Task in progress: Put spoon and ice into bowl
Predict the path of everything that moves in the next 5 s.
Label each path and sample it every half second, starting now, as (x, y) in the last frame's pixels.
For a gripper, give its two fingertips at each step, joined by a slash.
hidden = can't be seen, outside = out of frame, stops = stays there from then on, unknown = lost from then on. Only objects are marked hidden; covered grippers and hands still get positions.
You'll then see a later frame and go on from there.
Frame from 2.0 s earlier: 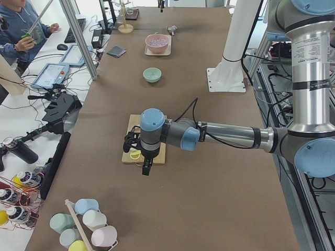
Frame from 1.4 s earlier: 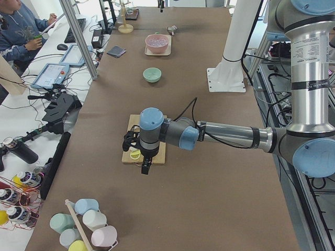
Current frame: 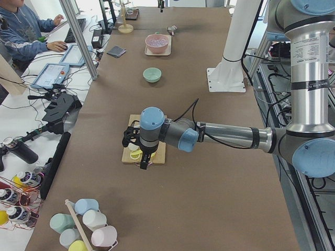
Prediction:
white spoon: hidden hidden hidden hidden (143, 124) (143, 124) (143, 124) (144, 125) (145, 111) (147, 92) (149, 72)
robot's left gripper: (145, 166)/(150, 150) (143, 161)/(148, 144) (137, 146)/(142, 130) (137, 128)/(137, 114) (138, 127)/(138, 116) (139, 129)/(139, 119) (142, 130)/(142, 122) (142, 128)/(142, 125) (142, 118)/(142, 117) (144, 90)/(144, 89) (148, 73)/(148, 72)
robot's right gripper: (162, 11)/(159, 6) (162, 11)/(159, 7) (160, 11)/(158, 7) (156, 12)/(154, 8) (154, 16)/(153, 13) (153, 20)/(152, 17) (152, 22)/(152, 18) (153, 22)/(152, 18) (153, 22)/(152, 18) (153, 23)/(151, 20) (153, 26)/(152, 22)

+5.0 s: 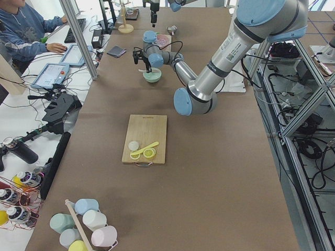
robot's left gripper: (148, 73)/(148, 72) (148, 71)/(147, 69) (149, 74)/(147, 64) (148, 79)/(147, 68) (148, 80)/(147, 69) (148, 81)/(147, 70) (148, 82)/(147, 71) stops
robot's right gripper: (153, 26)/(152, 22) (154, 26)/(153, 22) (155, 29)/(153, 24) (158, 35)/(155, 31) (159, 38)/(157, 34) (158, 40)/(156, 36) (157, 41)/(156, 37) (158, 41)/(156, 37) (158, 42)/(157, 38) stops

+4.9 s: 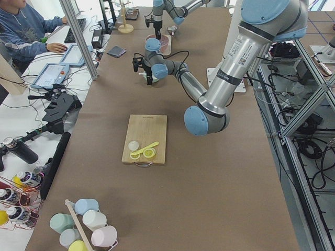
clear ice cube: hidden hidden (155, 36) hidden hidden hidden hidden hidden (152, 78) stops
robot's left gripper: (148, 84)/(147, 73) (148, 84)/(147, 73) (149, 84)/(147, 73) (150, 90)/(150, 78) (147, 98)/(148, 86) (147, 99)/(147, 88) (140, 105)/(141, 93) (130, 135)/(135, 121) (134, 162)/(141, 146) (142, 169)/(148, 153) (151, 169)/(157, 152)
robot's right gripper: (158, 42)/(157, 40) (157, 41)/(156, 39) (154, 39)/(153, 38) (153, 52)/(154, 51) (153, 66)/(154, 64) (152, 64)/(154, 60) (148, 48)/(149, 43) (149, 22)/(148, 18) (158, 10)/(156, 5) (162, 8)/(160, 3) (164, 8)/(162, 4)

